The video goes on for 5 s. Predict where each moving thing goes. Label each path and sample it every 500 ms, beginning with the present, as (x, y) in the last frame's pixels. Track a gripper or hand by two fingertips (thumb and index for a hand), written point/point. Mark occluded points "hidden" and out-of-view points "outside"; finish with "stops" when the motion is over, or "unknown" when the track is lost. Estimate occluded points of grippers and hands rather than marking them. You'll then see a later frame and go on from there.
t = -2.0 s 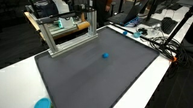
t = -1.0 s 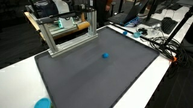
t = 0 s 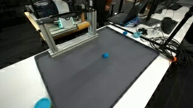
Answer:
wooden roller: (83, 23) (83, 23) (83, 23) (83, 23) (83, 23) (83, 23) (84, 22) (86, 22) (89, 20) (93, 18) (97, 26)
gripper: (75, 3)/(86, 2) (76, 3)/(87, 1) (76, 6)/(87, 4) (77, 7)/(87, 5) (79, 8)/(85, 7) (78, 7)/(87, 6) (79, 8)/(84, 7) (79, 8)/(84, 7) (85, 2)/(90, 1) outside (93, 8)/(100, 8)

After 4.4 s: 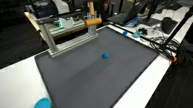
wooden roller: (93, 17) (97, 24) (96, 31) (101, 34) (105, 37) (107, 40) (105, 43) (104, 46) (106, 48) (106, 50) (105, 50)
human hand: (104, 8)/(106, 10) (104, 7)/(105, 9) (110, 10)/(111, 12) outside outside outside outside (109, 10)/(110, 12) (110, 10)/(111, 12) outside outside
gripper: outside (93, 4)/(99, 4) (93, 12)/(100, 12) (108, 18)/(113, 17) (108, 24)/(114, 23) (102, 27)/(107, 26) (98, 29)/(103, 27) (100, 33)/(106, 30) (102, 34)/(107, 32) (103, 37)/(108, 34) (103, 37)/(108, 35)

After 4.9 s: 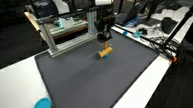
gripper: (103, 37)/(108, 35) (103, 38)/(109, 36) (104, 39)/(110, 37) (105, 40)/(110, 38) (105, 40)/(110, 38) (106, 41)/(111, 39) (105, 41)/(111, 39) (104, 41)/(110, 39) (105, 41)/(110, 40) stops

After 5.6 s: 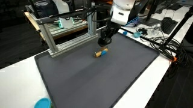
wooden roller: (101, 52) (102, 52) (102, 52) (105, 54) (104, 54) (104, 53) (106, 50) (110, 44) (109, 41) (110, 41) (108, 40)
blue play dough: (104, 53) (104, 53) (104, 53) (107, 55) (106, 57) (105, 57) stops
gripper: (103, 42)/(108, 40) (101, 42)/(105, 40) (104, 42)/(109, 40) (109, 43)/(113, 41) (105, 42)/(110, 41) (103, 40)/(109, 38) (106, 39)/(111, 37) (109, 28)/(115, 27) (106, 26)/(113, 26) stops

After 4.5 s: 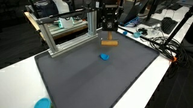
wooden roller: (110, 40) (107, 40) (105, 40) (108, 40) (108, 47) (107, 50) (106, 53) stops
gripper: (106, 26)/(113, 26) (107, 26)/(114, 26) (102, 26)/(109, 27) (105, 24)/(112, 24) (106, 33)/(113, 34) (104, 37)/(111, 39) (104, 40)/(111, 42) (104, 41)/(111, 43) (104, 41)/(111, 43) (104, 42)/(110, 44) (101, 44)/(108, 45)

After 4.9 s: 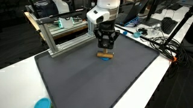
wooden roller: (105, 54) (105, 54) (105, 54) (106, 52) (106, 49) (108, 48) (106, 48) (105, 50) (106, 52) (105, 51) (104, 51)
gripper: (102, 44)/(109, 45) (101, 44)/(108, 45) (102, 44)/(109, 45) (103, 44)/(109, 46) (104, 43)/(110, 44) (105, 40)/(112, 41) (102, 38)/(109, 39) (100, 41)/(106, 43) (103, 42)/(109, 44) (104, 39)/(110, 40) (102, 38)/(108, 39)

